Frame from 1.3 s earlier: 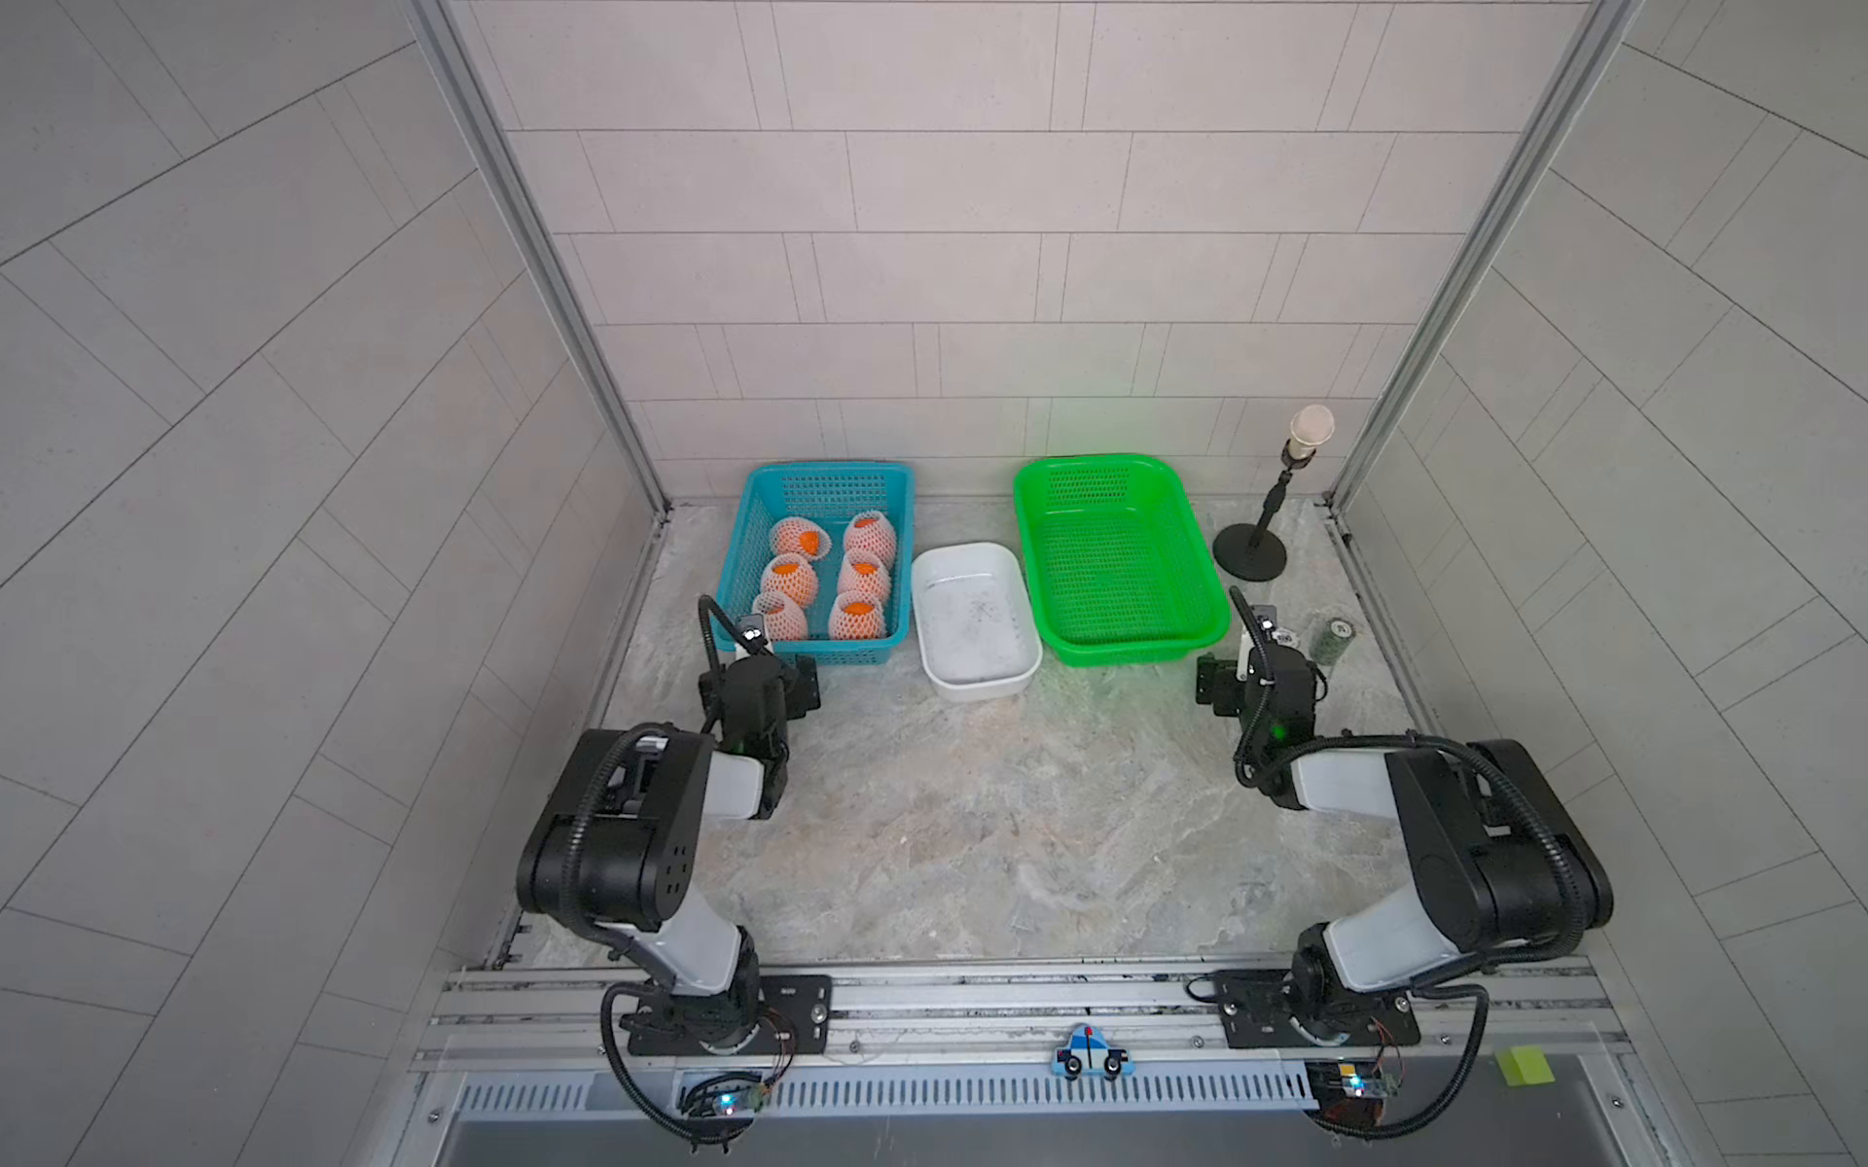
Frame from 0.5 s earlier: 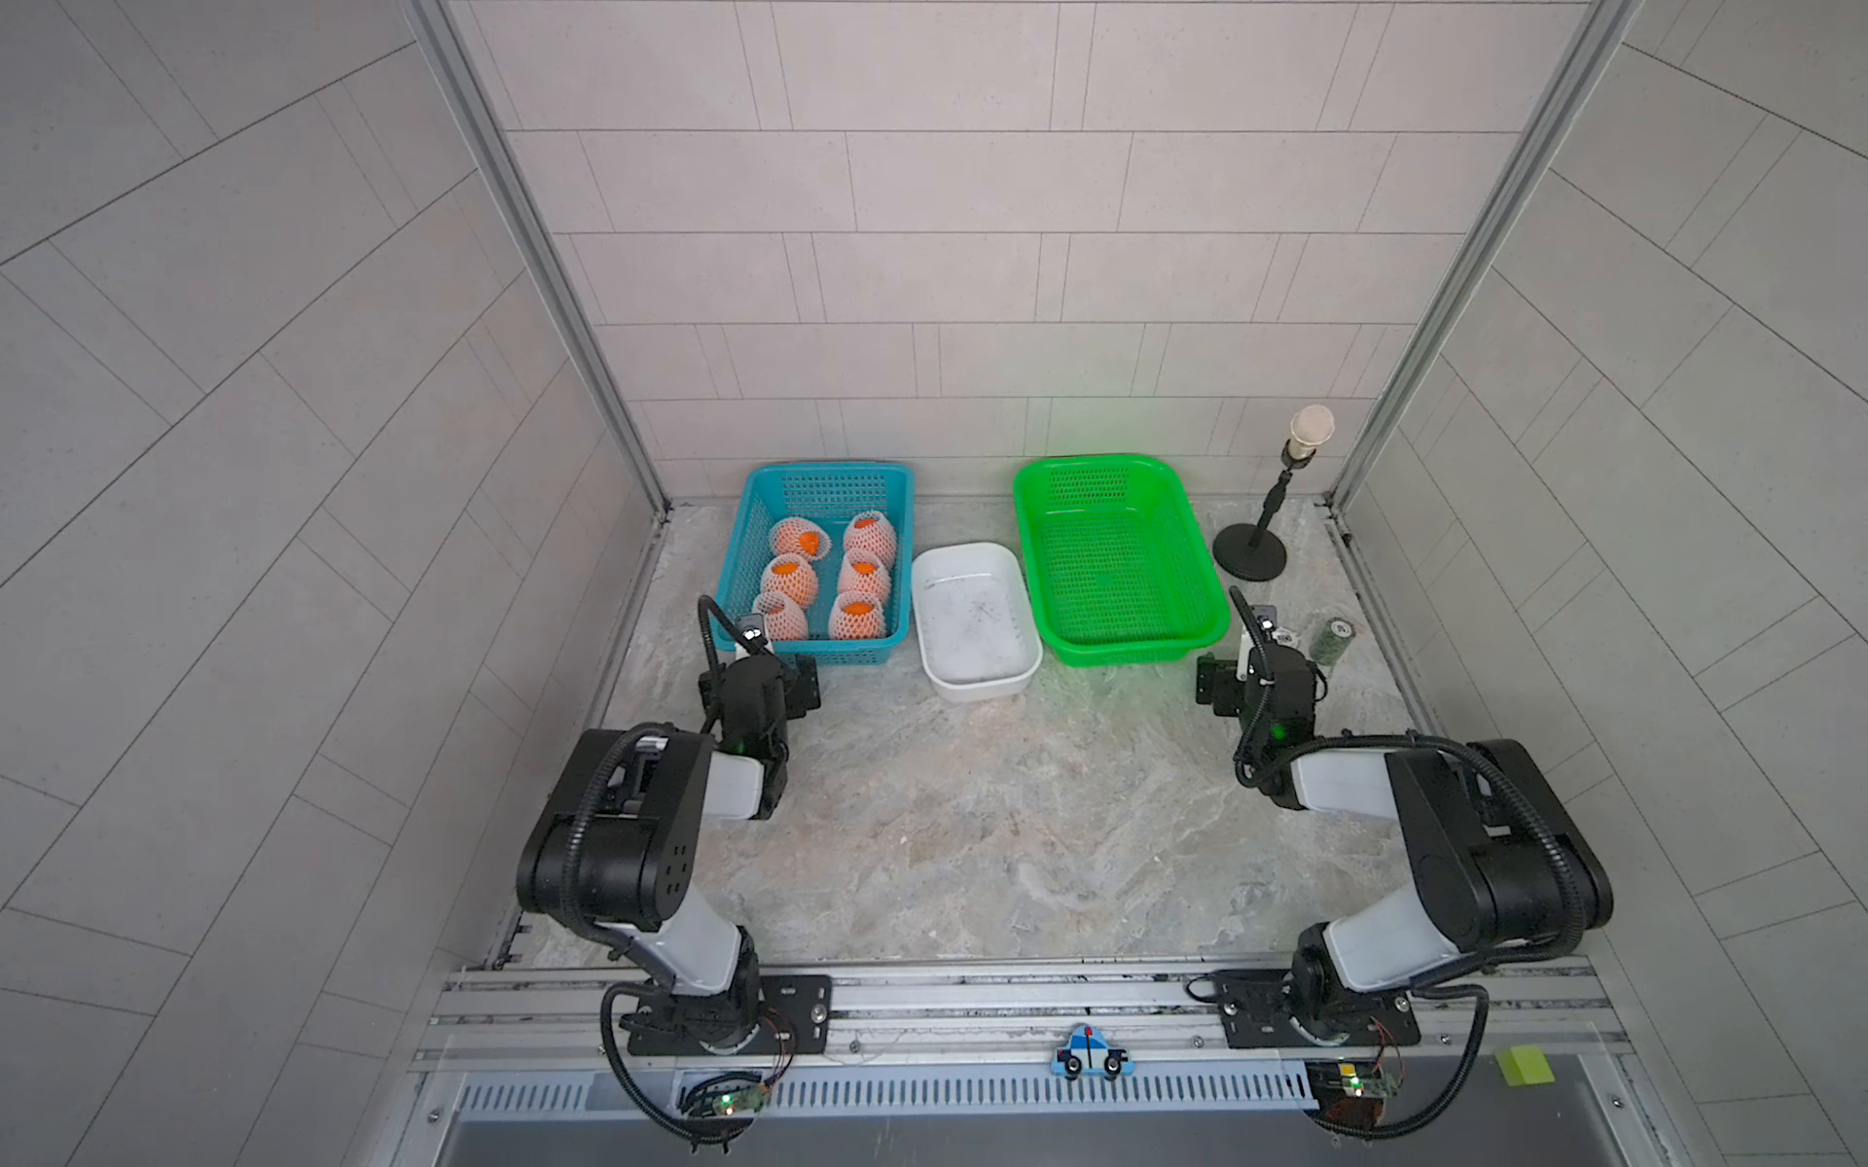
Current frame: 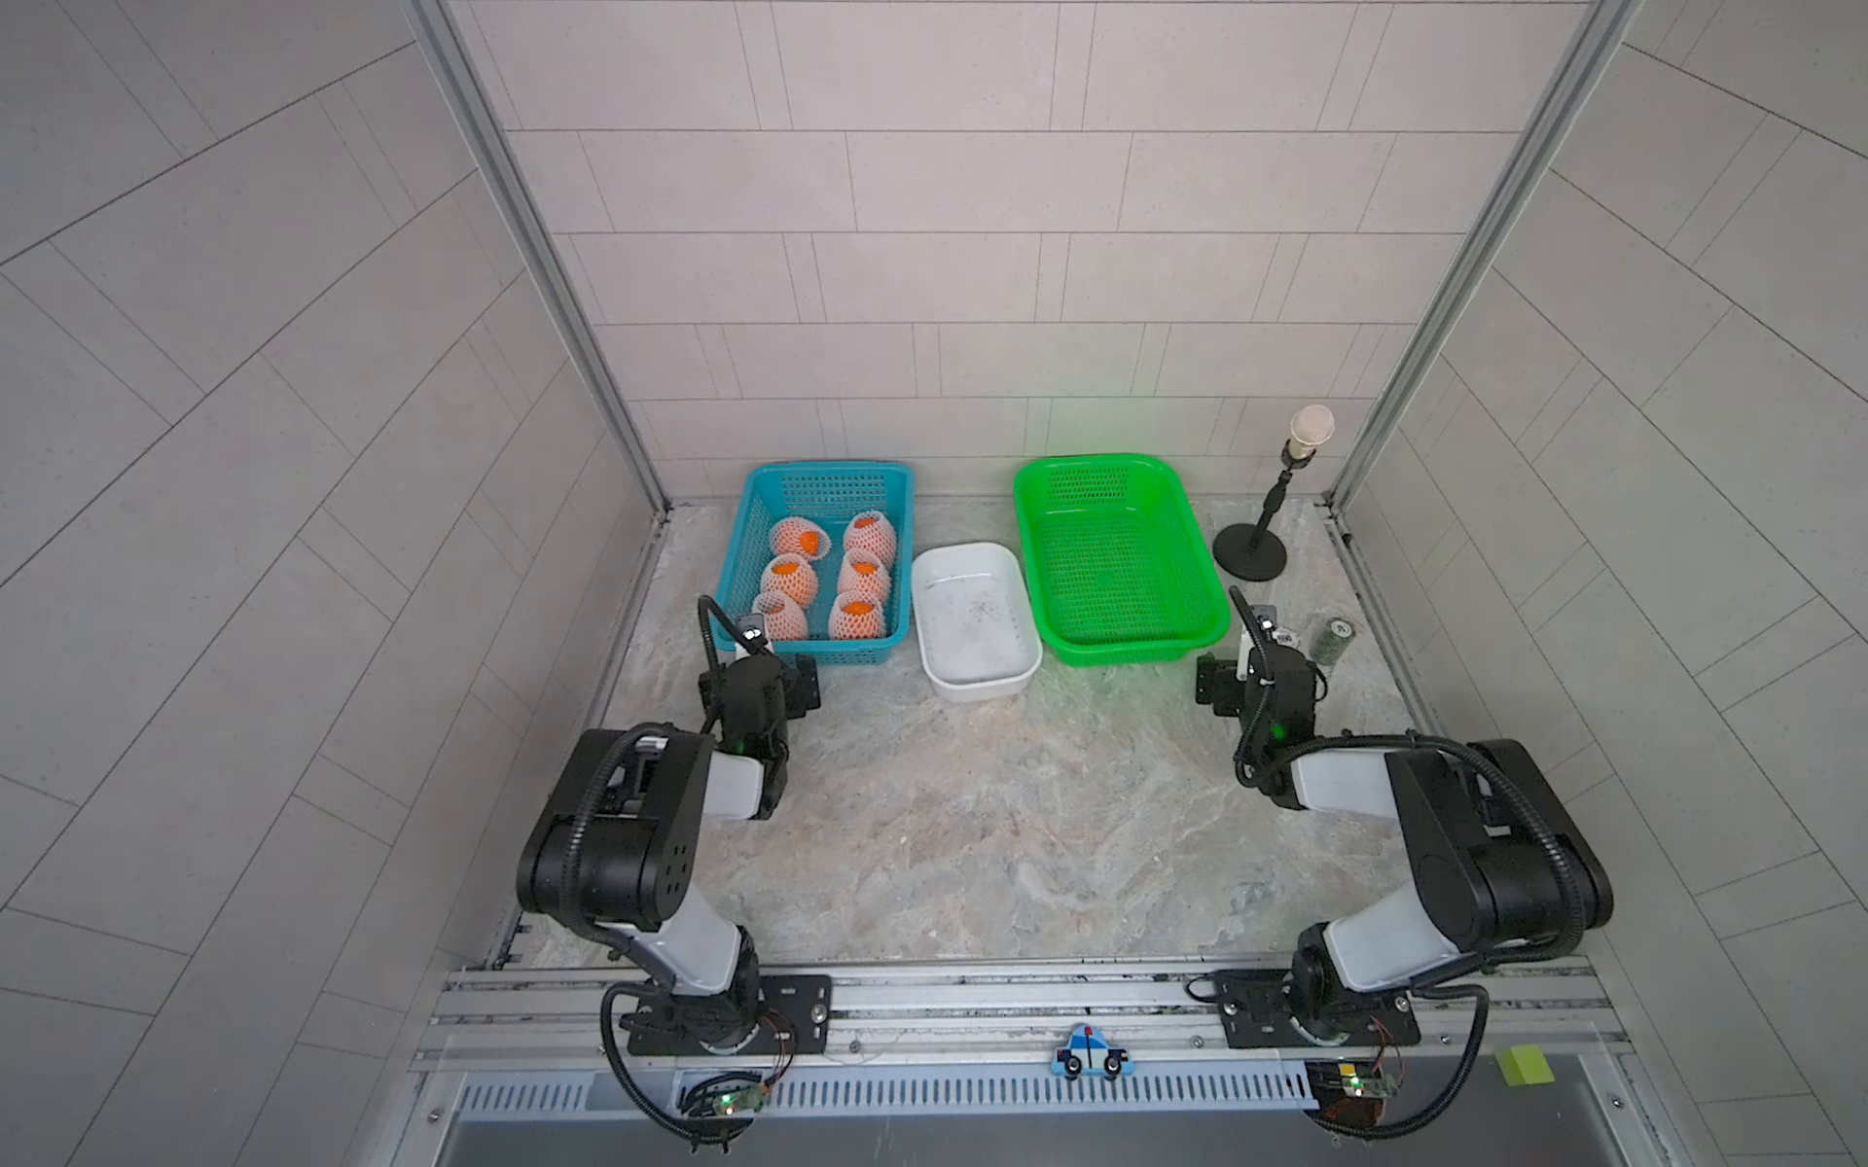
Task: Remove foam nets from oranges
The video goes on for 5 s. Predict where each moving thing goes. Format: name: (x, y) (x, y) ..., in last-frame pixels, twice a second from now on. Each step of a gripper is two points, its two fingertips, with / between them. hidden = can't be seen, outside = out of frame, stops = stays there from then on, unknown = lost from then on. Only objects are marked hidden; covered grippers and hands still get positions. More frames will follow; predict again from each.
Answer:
left gripper: (727, 689)/(806, 680) (756, 663)/(832, 657) (785, 638)/(858, 635) (814, 613)/(884, 613) stops
right gripper: (1203, 686)/(1273, 691) (1170, 689)/(1215, 678) (1138, 691)/(1158, 664) (1106, 694)/(1100, 651) (1105, 696)/(1099, 652) (1104, 697)/(1098, 653) (1106, 699)/(1100, 655) stops

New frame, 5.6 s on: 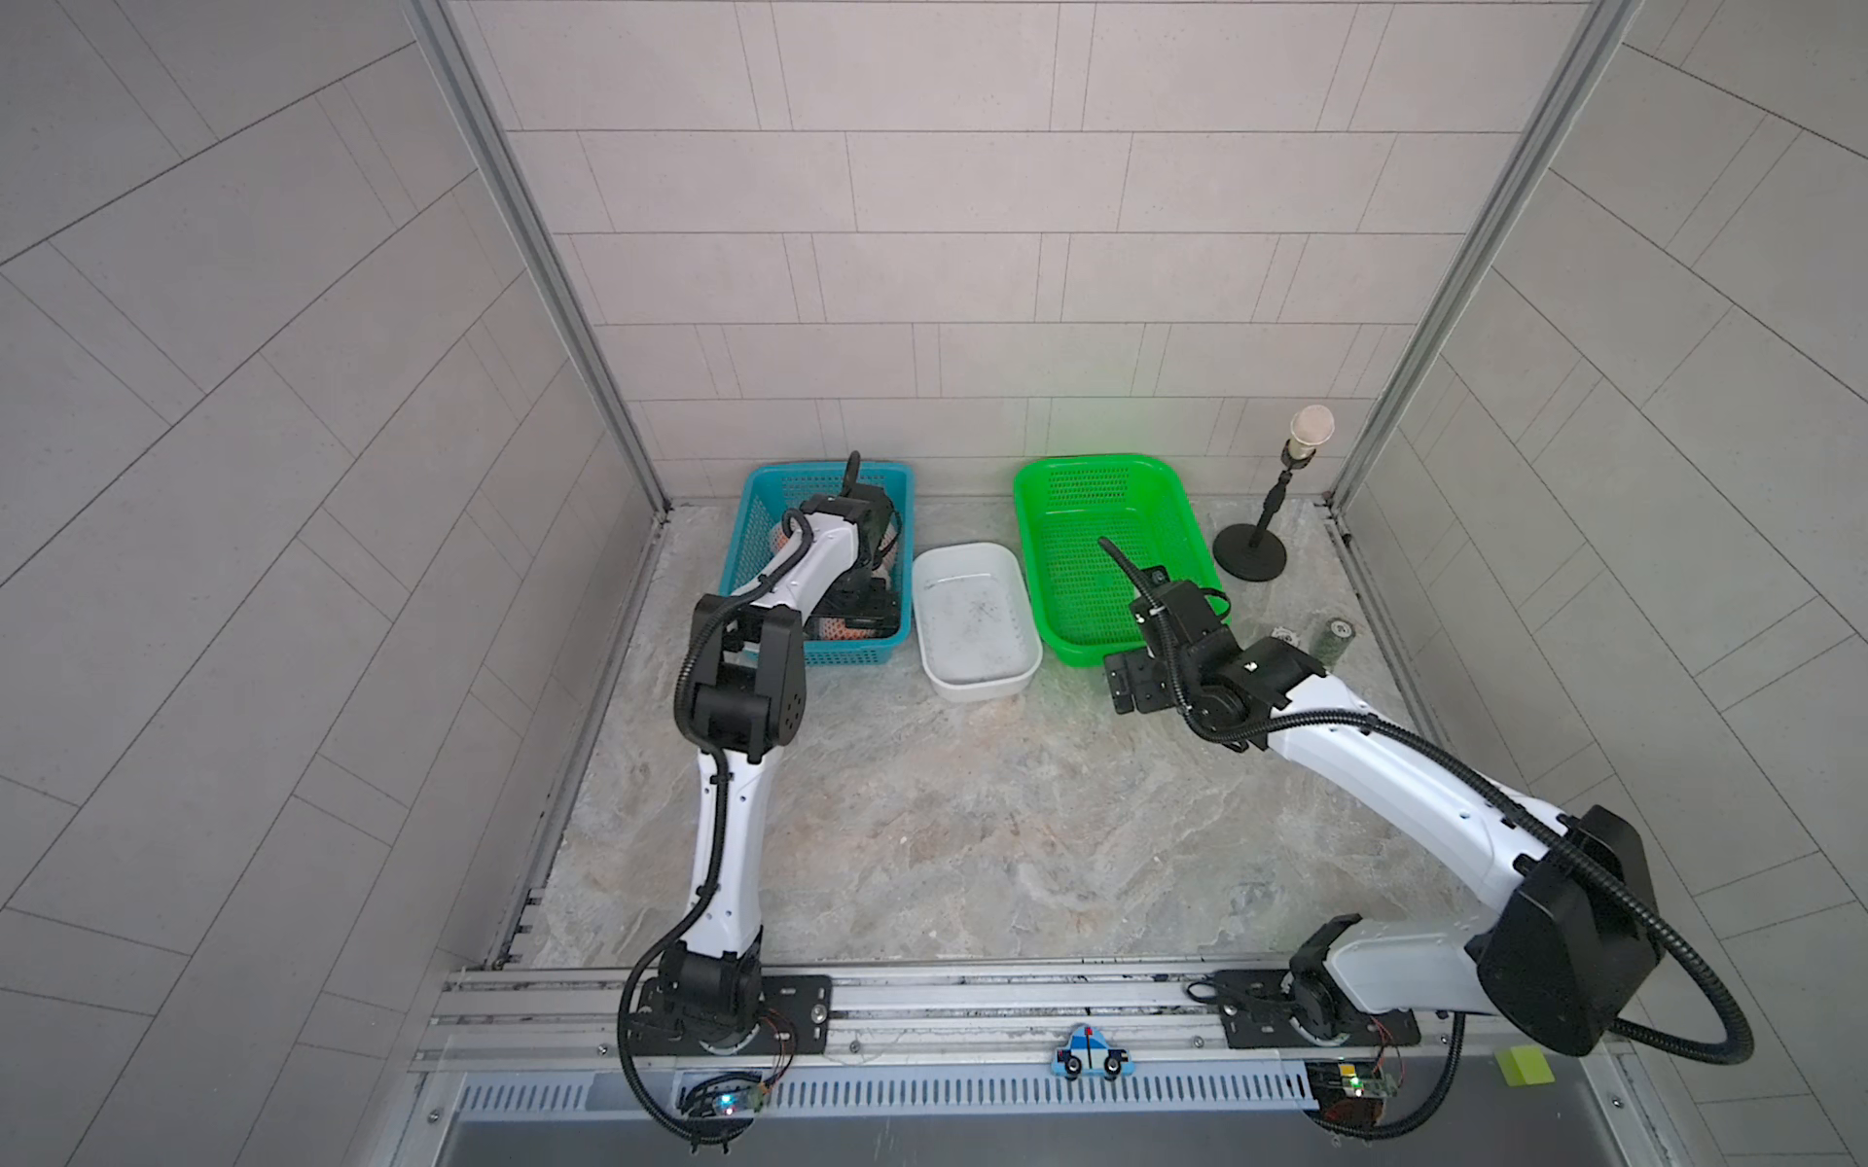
orange: (852, 619) (849, 619) (844, 614) (847, 617) (864, 651) (914, 761) (952, 802) stops
white foam net: (852, 619) (849, 619) (844, 614) (847, 617) (864, 651) (914, 761) (952, 802) stops
left gripper: (814, 627)/(884, 627) (820, 627)/(876, 627) (817, 619)/(870, 619) (818, 612)/(876, 614) (835, 639)/(893, 648) (882, 750)/(943, 761) (919, 791)/(981, 805) (915, 798)/(986, 815) (923, 809)/(983, 808) (935, 821)/(979, 798) (946, 808)/(966, 770)
right gripper: (1118, 706)/(1109, 662) (1118, 706)/(1109, 662) (1117, 704)/(1108, 660) (1110, 707)/(1099, 660) (1097, 756)/(1077, 709) (1112, 837)/(1077, 785) (1112, 864)/(1071, 805) (1107, 861)/(1069, 803) (1095, 871)/(1052, 817) (1080, 885)/(1032, 836) (1036, 878)/(989, 834)

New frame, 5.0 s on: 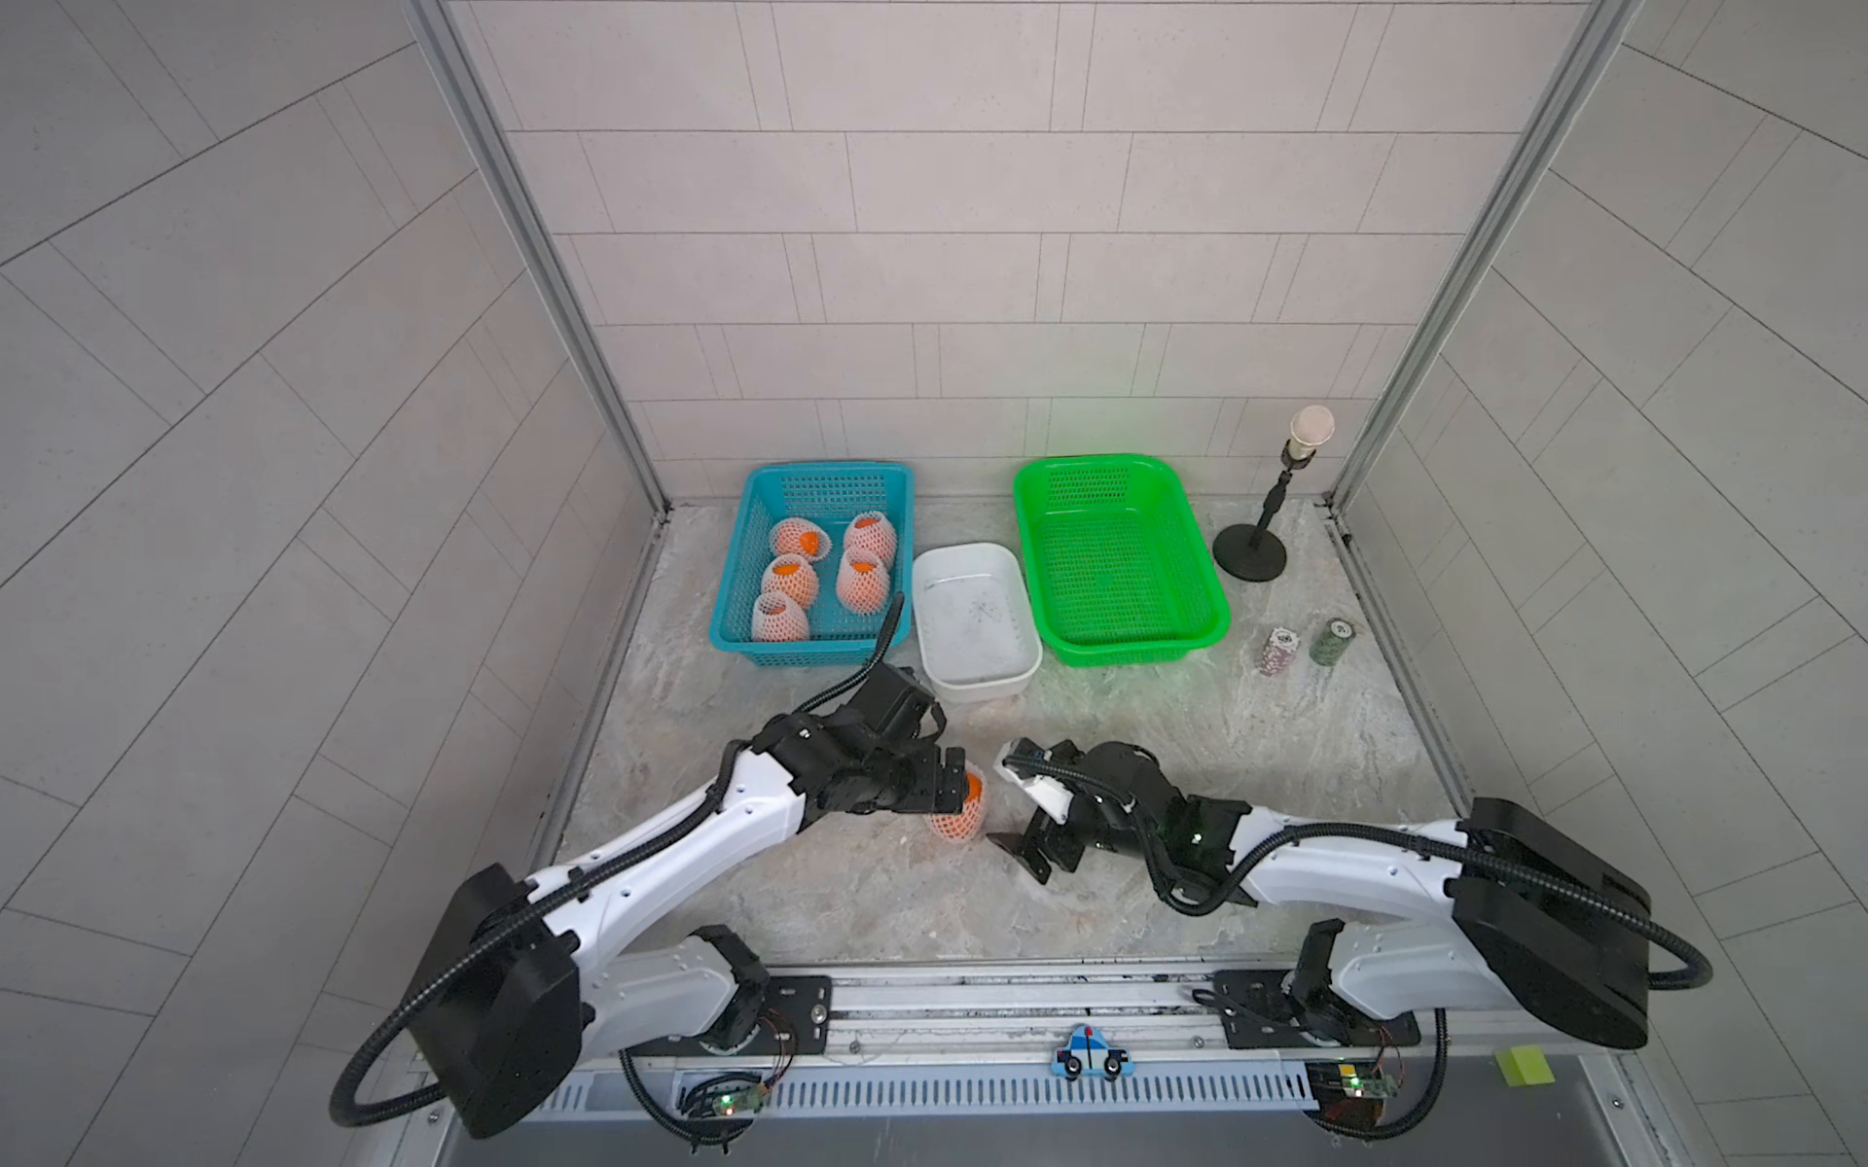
left gripper: (946, 808)/(966, 770) (935, 796)/(949, 768) (934, 791)/(944, 767) (935, 788)/(943, 767) (929, 784)/(937, 767) (922, 782)/(928, 764) (920, 782)/(926, 764) (913, 782)/(919, 764) (911, 784)/(916, 767) (911, 783)/(918, 766) (927, 784)/(929, 760)
right gripper: (1036, 878)/(989, 834) (1011, 868)/(967, 826) (991, 856)/(949, 817) (975, 834)/(940, 803) (963, 803)/(944, 789) (964, 799)/(948, 784) (982, 827)/(946, 794) (980, 837)/(937, 799) (959, 805)/(938, 789) (950, 778)/(941, 769) (960, 761)/(954, 752)

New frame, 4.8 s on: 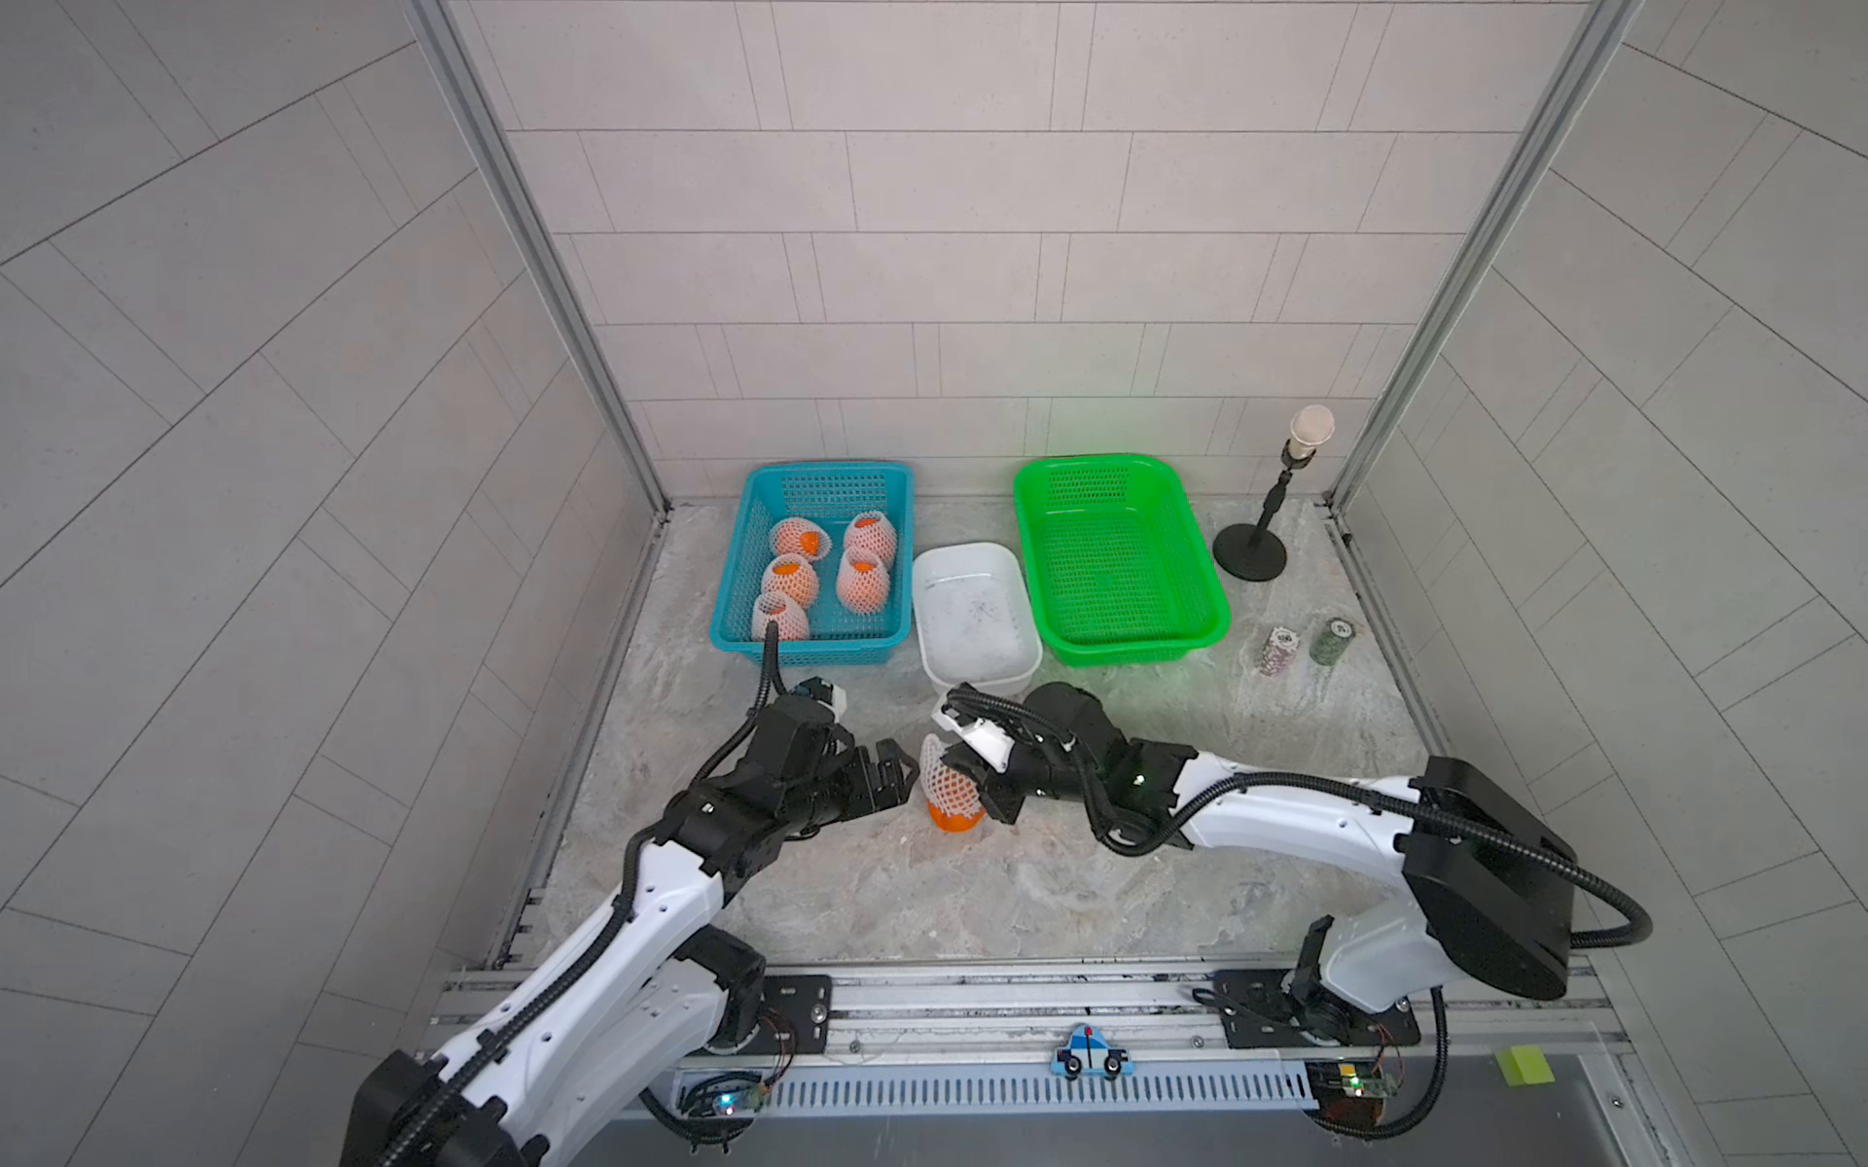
white foam net: (952, 776) (974, 765) (992, 756) (992, 756) (990, 753) (983, 732) (983, 661) (984, 621) stops
left gripper: (911, 782)/(919, 764) (953, 788)/(942, 753) (992, 795)/(963, 745) (1001, 794)/(975, 757) (989, 779)/(980, 764) (974, 749)/(972, 739) (973, 678)/(971, 667) (980, 639)/(977, 627) (989, 624)/(984, 613) (988, 616)/(978, 585) (982, 634)/(973, 596)
right gripper: (949, 764)/(943, 756) (976, 756)/(972, 748) (998, 751)/(995, 742) (995, 753)/(992, 744) (998, 748)/(1003, 725) (1065, 745)/(1044, 695) (1109, 743)/(1080, 689) (1113, 745)/(1092, 689) (1114, 749)/(1093, 691) (1115, 750)/(1094, 691) (1099, 799)/(1059, 745)

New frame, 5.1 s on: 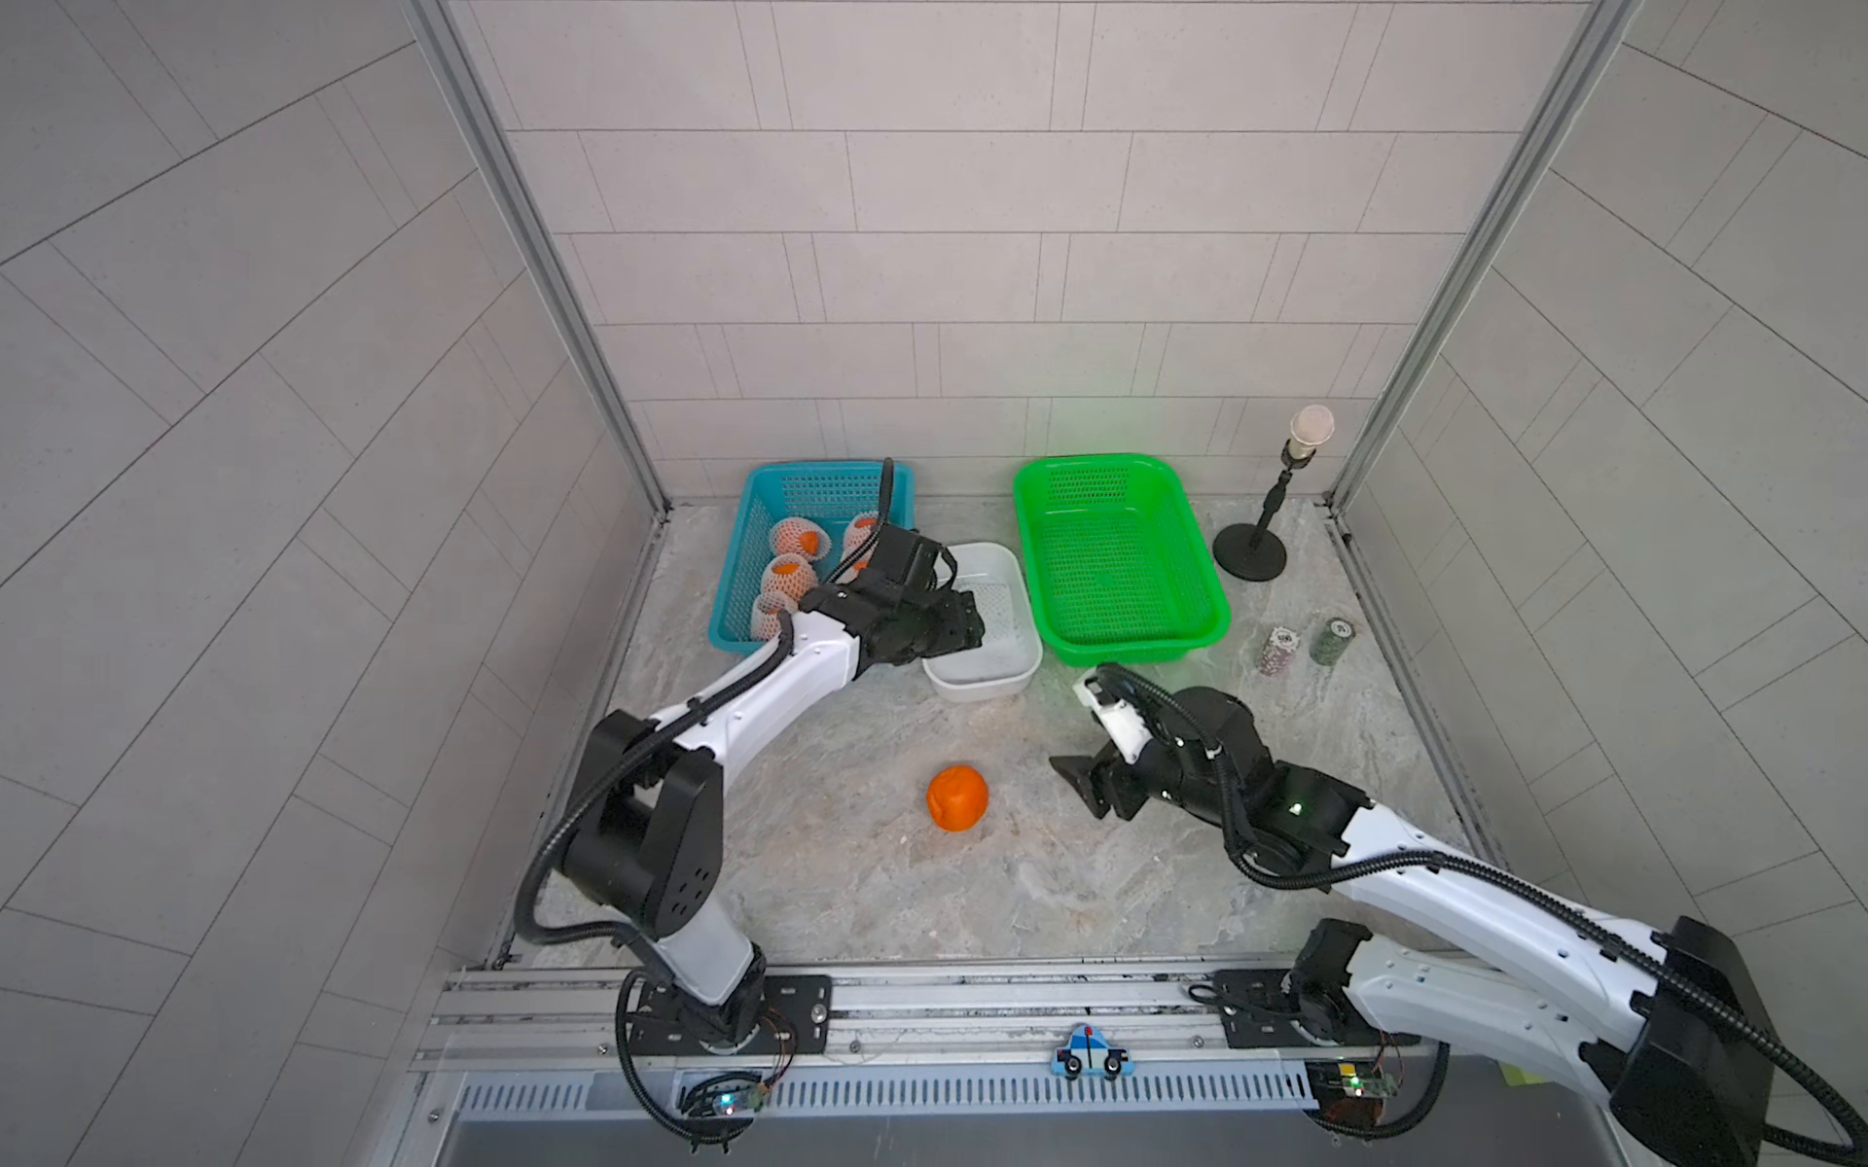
orange: (957, 796) (957, 796) (957, 796) (957, 796) (957, 796) (972, 766) (987, 735) (1041, 650) (1088, 567) (1069, 541) (1060, 523)
left gripper: (981, 639)/(972, 601) (930, 723)/(917, 681) (890, 779)/(876, 735) (881, 785)/(864, 741) (876, 785)/(855, 741) (877, 773)/(859, 728) (878, 761)/(863, 714) (896, 715)/(884, 668) (914, 668)/(905, 622) stops
right gripper: (1094, 811)/(1051, 759) (1031, 815)/(998, 768) (978, 840)/(946, 794) (954, 831)/(922, 785) (952, 837)/(919, 794) (971, 808)/(939, 764) (991, 779)/(959, 735) (1033, 682)/(1014, 640) (1068, 585)/(1062, 545) (1051, 554)/(1048, 517) (1044, 540)/(1041, 504)

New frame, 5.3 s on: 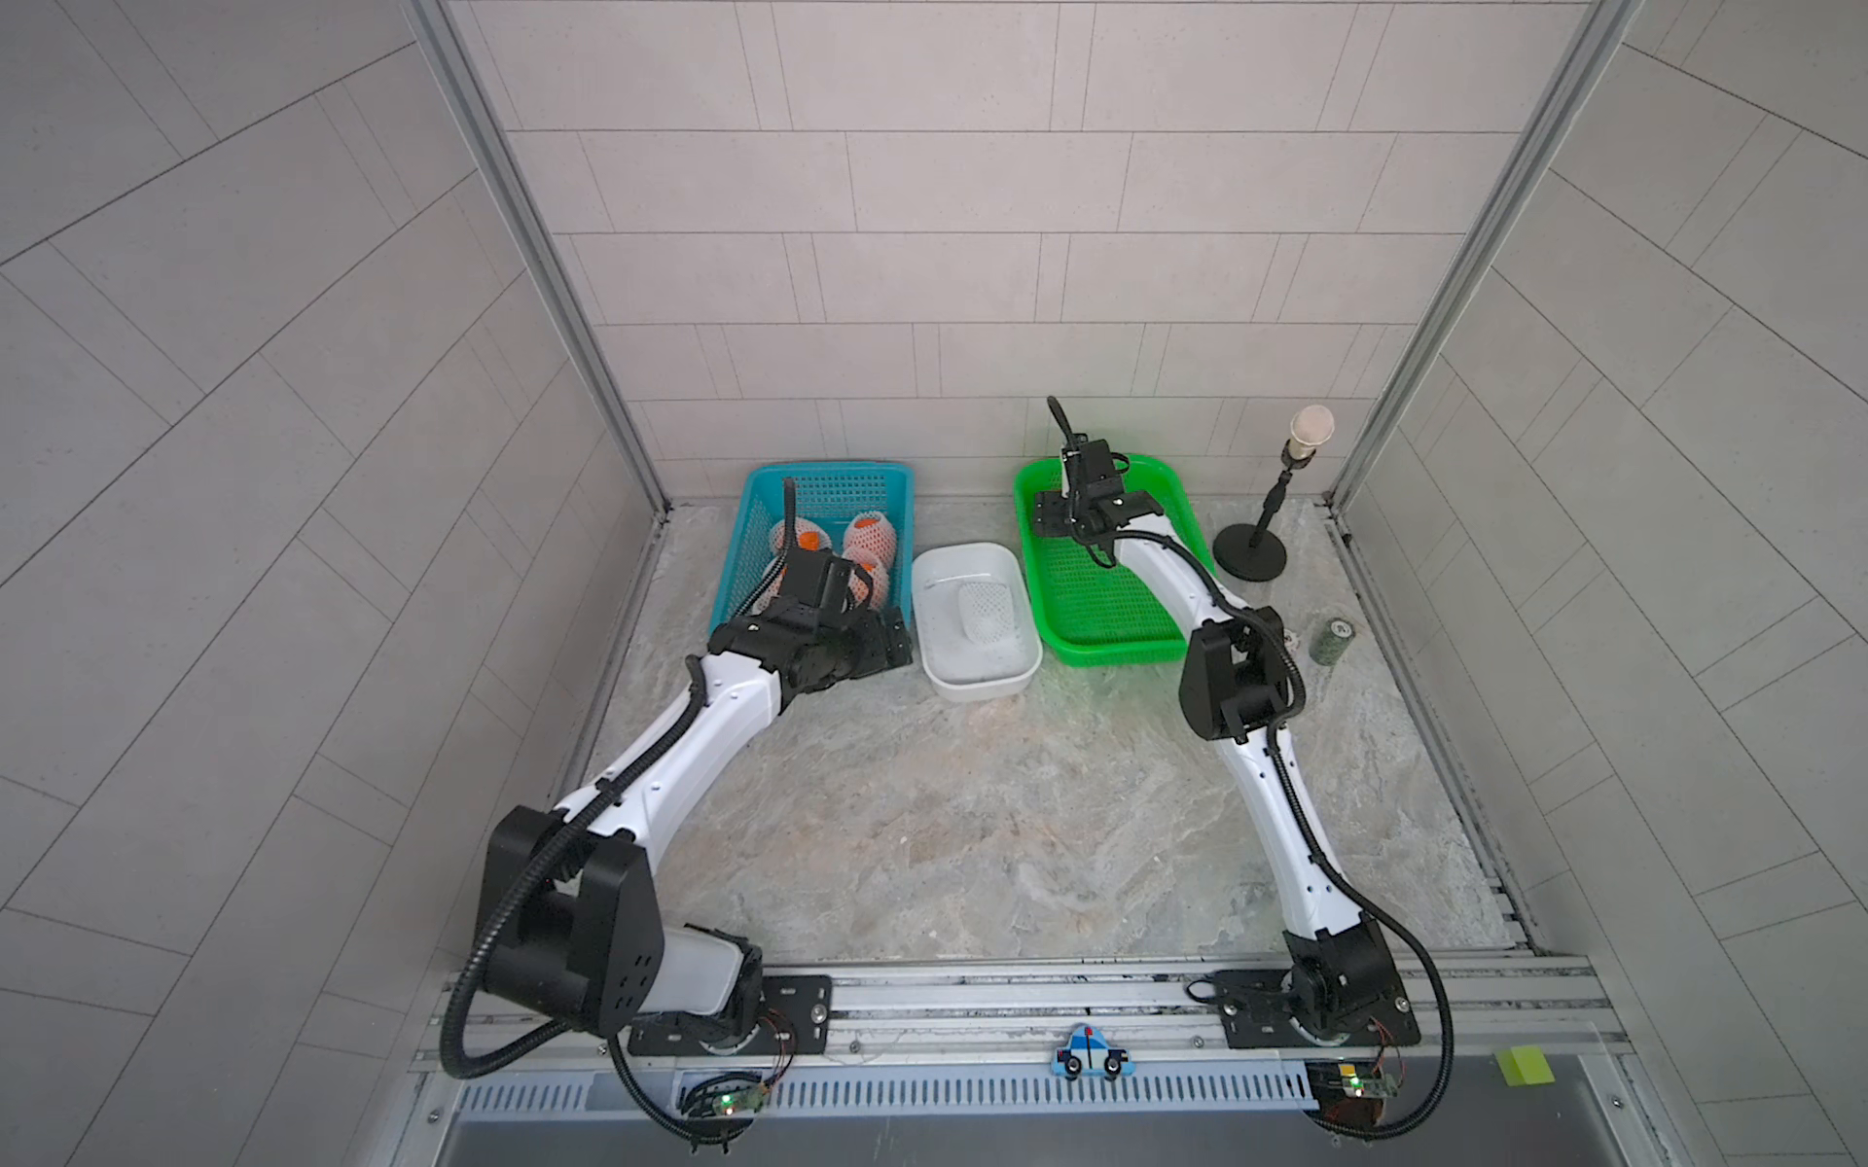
left gripper: (911, 656)/(902, 613) (911, 665)/(902, 619) (935, 686)/(918, 645) (983, 704)/(965, 663) (991, 693)/(977, 653) (982, 685)/(967, 644) (964, 673)/(952, 631) (925, 642)/(917, 598) (889, 609)/(887, 563) (885, 575)/(885, 535) (887, 575)/(887, 537)
right gripper: (1042, 534)/(1039, 496) (1060, 537)/(1054, 493) (1078, 606)/(1074, 560) (1107, 620)/(1102, 576) (1108, 636)/(1101, 596) (1121, 668)/(1113, 630) (1126, 687)/(1119, 648) (1123, 693)/(1115, 648) (1119, 696)/(1111, 646) (1106, 690)/(1100, 639) (1100, 694)/(1094, 645)

